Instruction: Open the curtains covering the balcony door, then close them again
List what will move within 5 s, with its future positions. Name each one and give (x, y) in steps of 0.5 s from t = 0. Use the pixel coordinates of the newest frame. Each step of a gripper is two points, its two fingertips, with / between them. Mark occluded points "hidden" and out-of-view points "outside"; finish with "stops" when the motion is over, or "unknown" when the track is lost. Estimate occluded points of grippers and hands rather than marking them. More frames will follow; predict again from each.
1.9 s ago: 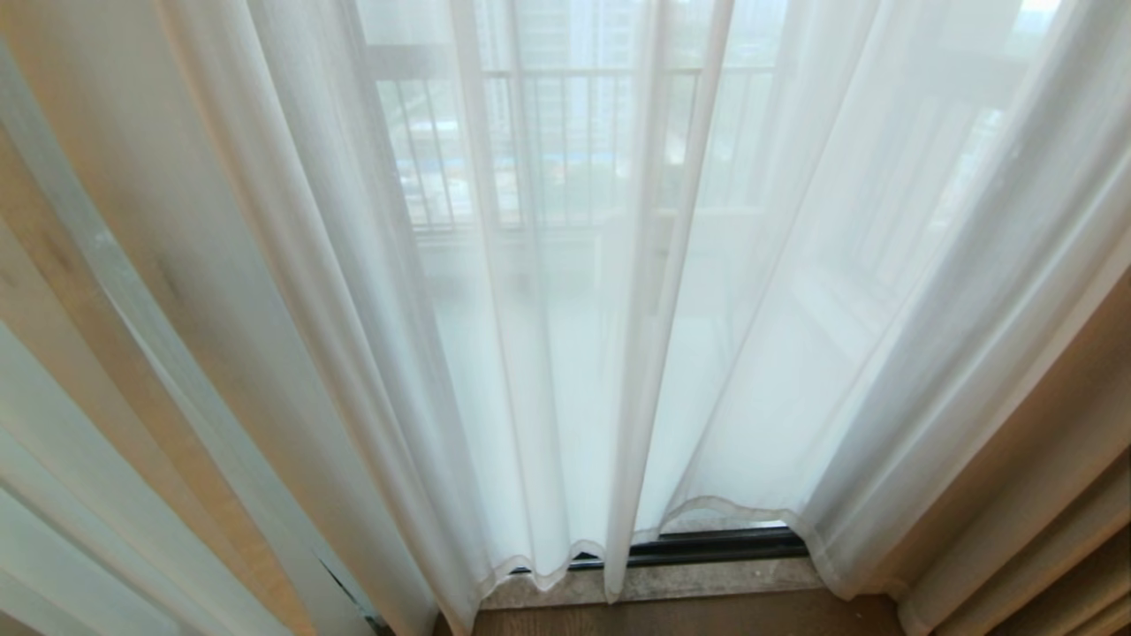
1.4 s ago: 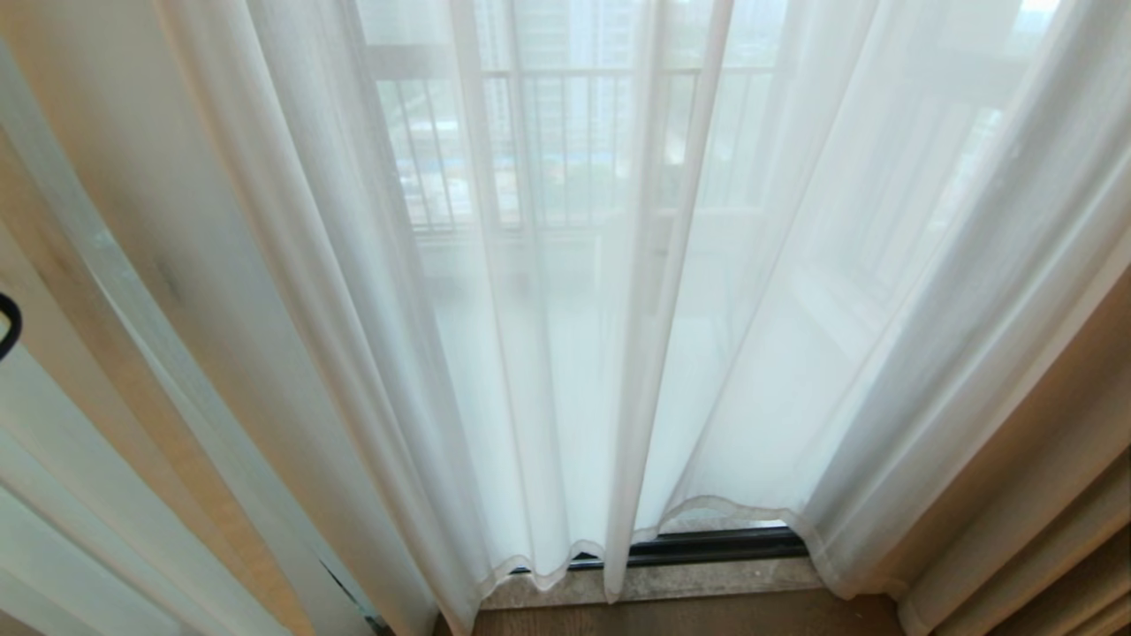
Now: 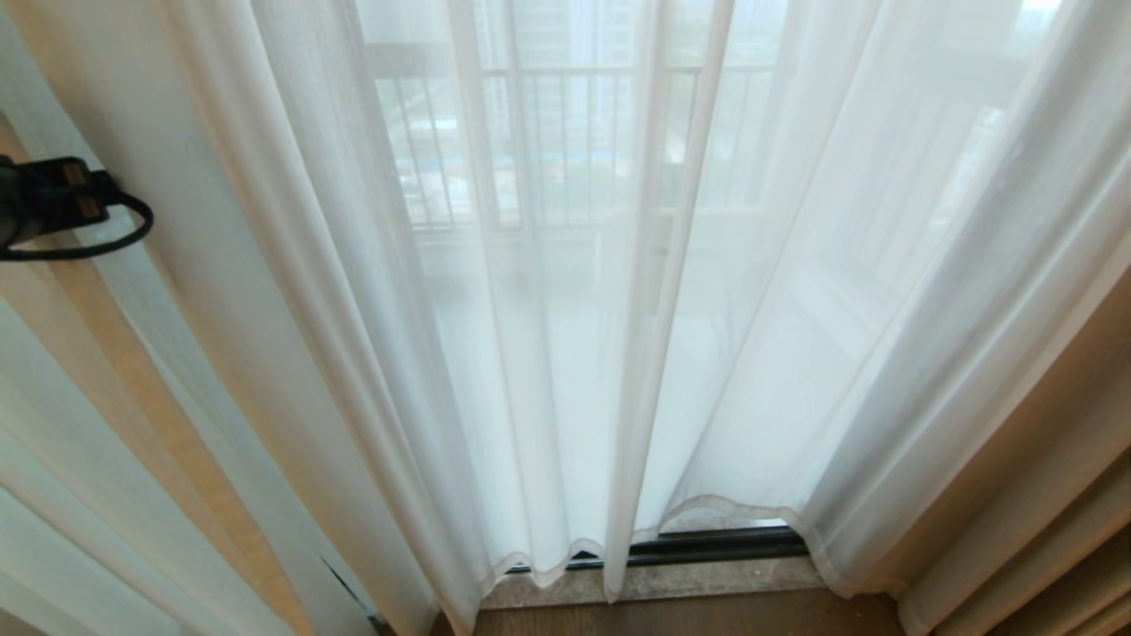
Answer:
white sheer curtain: (111, 447) (114, 443) (117, 442) (118, 445) (108, 460) (95, 474) (86, 485) (85, 488) (91, 484) (103, 473) (107, 469)
left gripper: (25, 205)/(117, 191) (42, 209)/(96, 199) (46, 204)/(64, 200) (25, 198)/(35, 194) outside outside outside outside outside outside outside

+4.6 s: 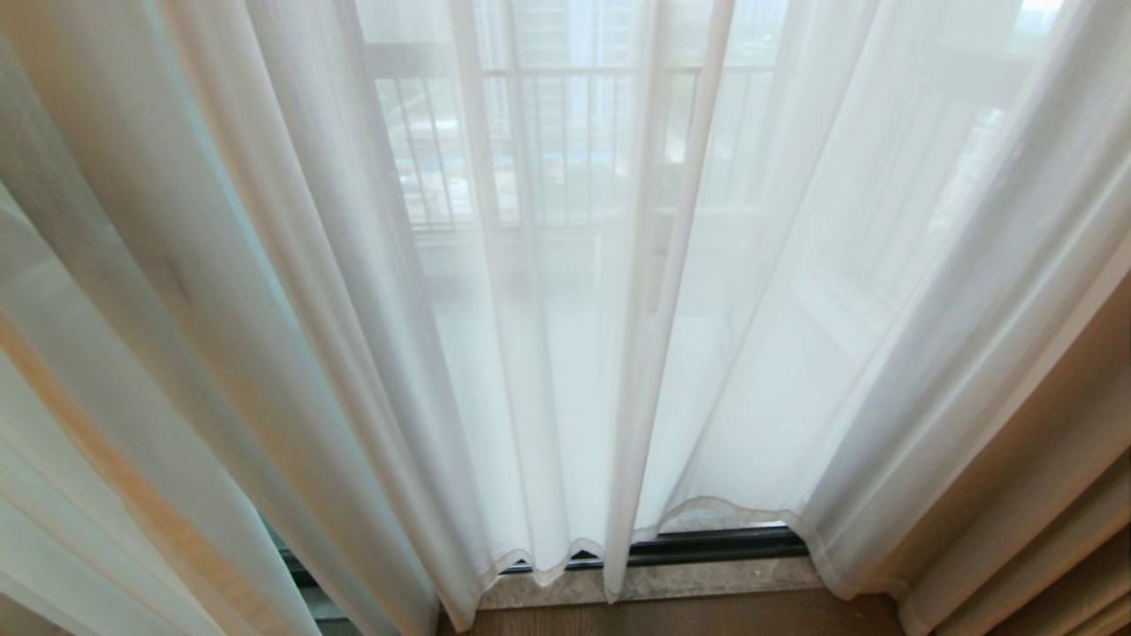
white sheer curtain: (106, 470) (107, 469) (107, 469) (108, 467) (118, 443) (136, 397) (149, 370) (164, 362) (187, 351) (207, 342) (219, 337)

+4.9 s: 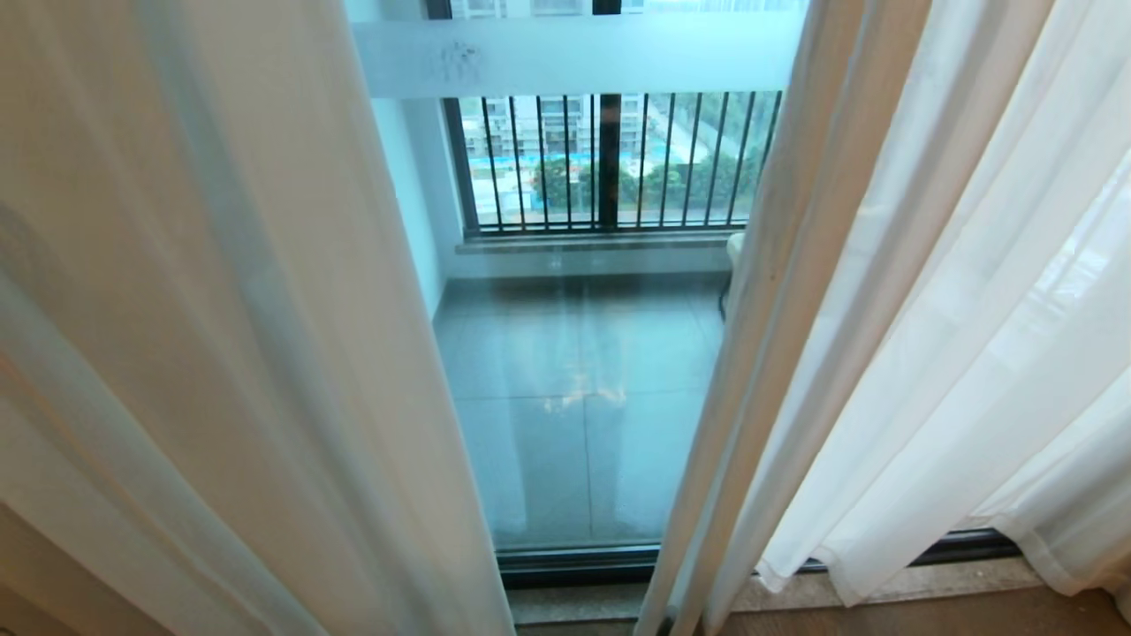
white sheer curtain: (219, 337) (217, 337) (214, 336) (211, 336) (195, 342) (184, 346) (191, 344) (181, 352) (157, 364) (144, 371) (133, 389)

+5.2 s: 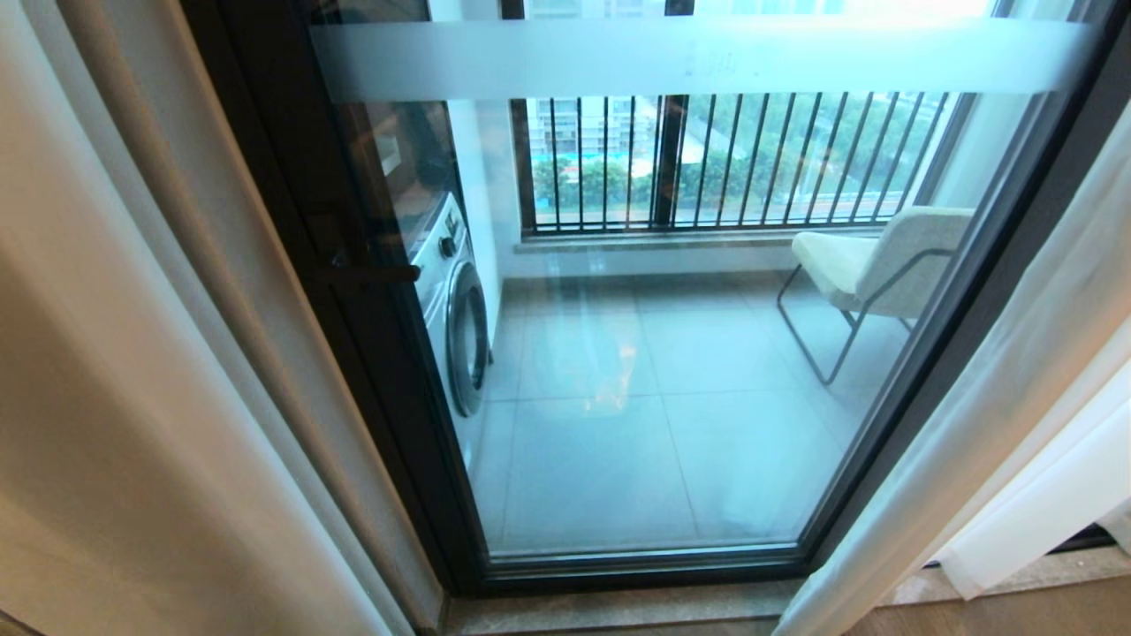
white sheer curtain: (129, 397) (118, 444) (109, 484) (106, 499) (106, 500) (106, 499) (106, 498) (106, 497) (109, 490) stops

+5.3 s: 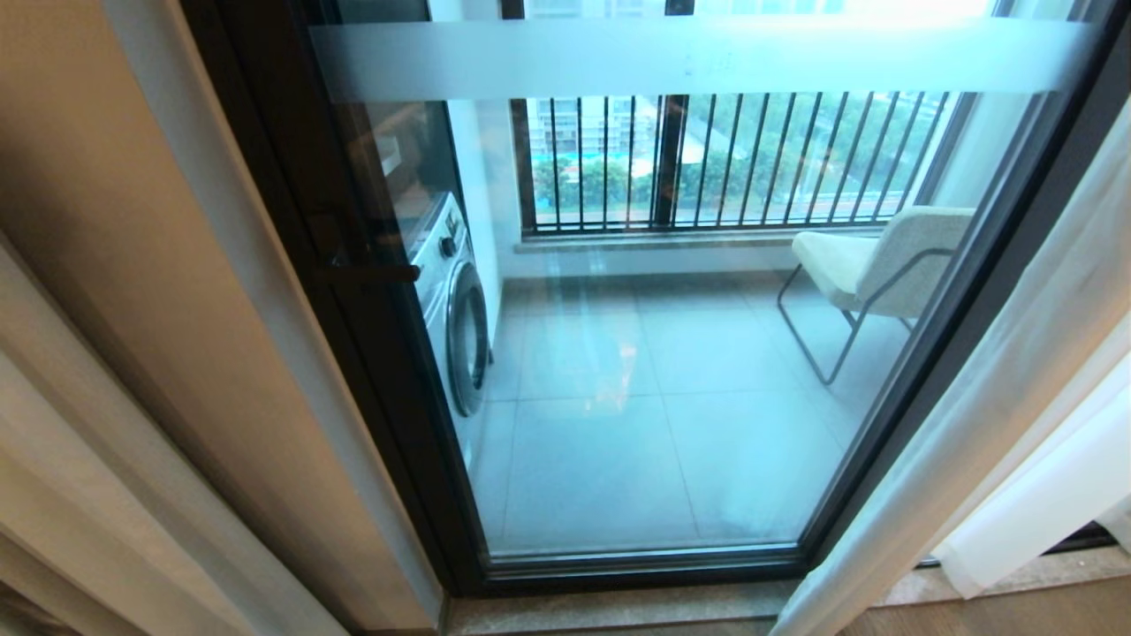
left gripper: outside outside outside (62, 521)/(67, 534) (17, 573)/(94, 596) outside outside outside outside outside outside

